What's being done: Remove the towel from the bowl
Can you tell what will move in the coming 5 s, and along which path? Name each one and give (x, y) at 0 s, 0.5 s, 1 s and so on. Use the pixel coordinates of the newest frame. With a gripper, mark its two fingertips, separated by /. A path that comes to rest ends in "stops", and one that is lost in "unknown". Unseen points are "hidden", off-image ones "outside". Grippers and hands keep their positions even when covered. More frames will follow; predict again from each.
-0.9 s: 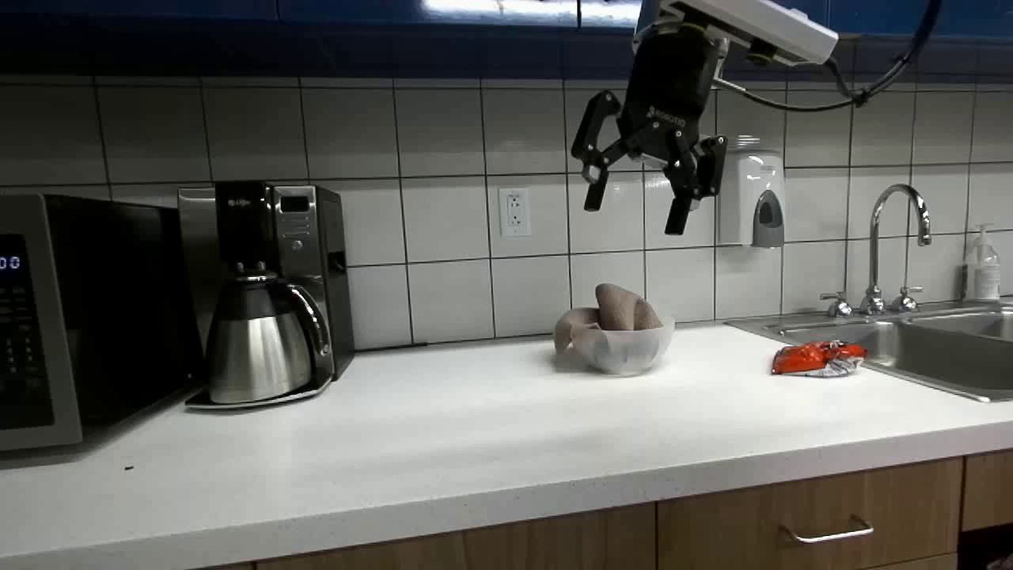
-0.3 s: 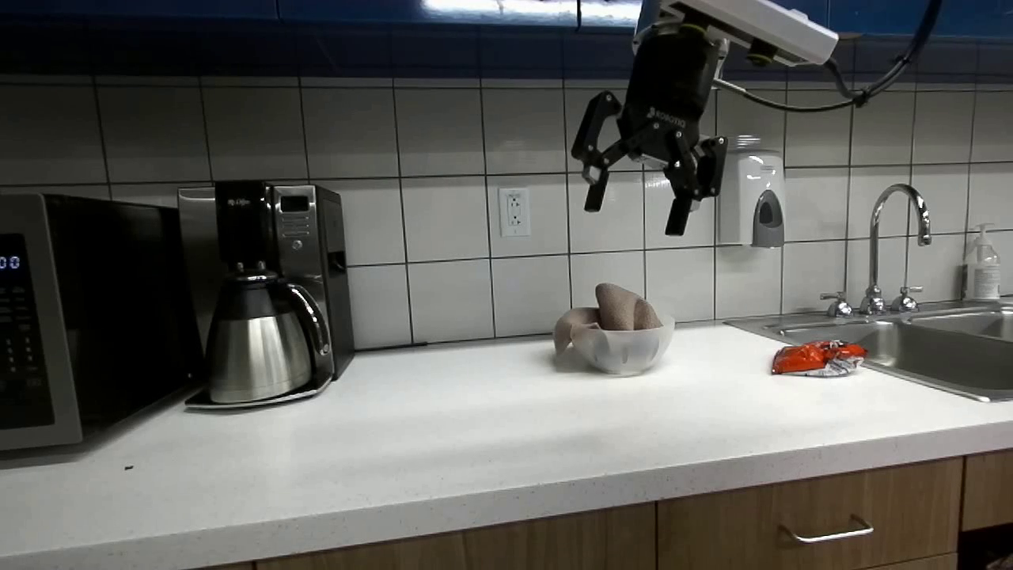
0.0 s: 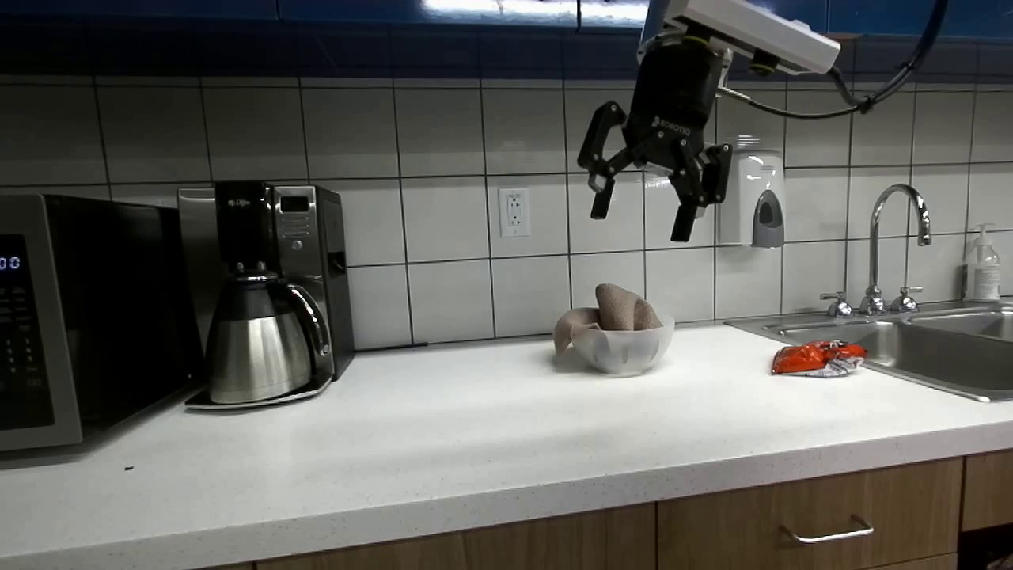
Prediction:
gripper: (675, 240)/(603, 219) (677, 260)/(613, 246) (669, 277)/(614, 268) (657, 287)/(609, 281) (654, 298)/(610, 297) (649, 300)/(610, 302) (642, 306)/(605, 309) (639, 317)/(602, 320) (625, 325)/(605, 327) (613, 326)/(611, 326) (607, 311)/(605, 312)

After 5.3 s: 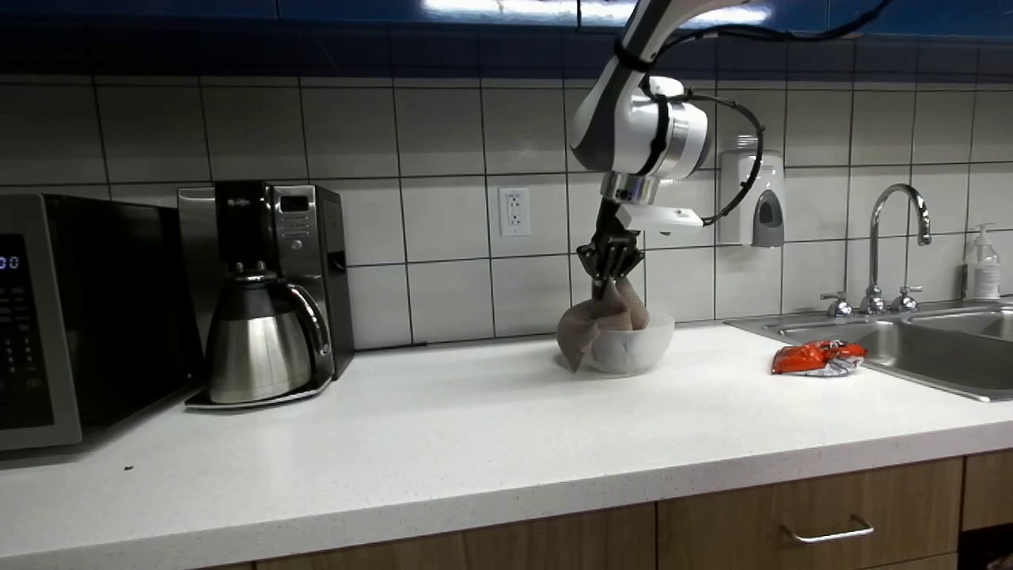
brown towel: (602, 320) (604, 314) (586, 296) (557, 283) (533, 287) (527, 315) (528, 349) (529, 383) (531, 392) stops
gripper: (601, 297)/(599, 298) (601, 274)/(599, 274) (589, 248)/(588, 248) (560, 230)/(558, 230) (534, 232)/(532, 232) (523, 264)/(522, 264) (525, 304)/(524, 304) (528, 338)/(526, 338) (547, 344)/(523, 347) (555, 327)/(510, 332) (553, 310)/(505, 310)

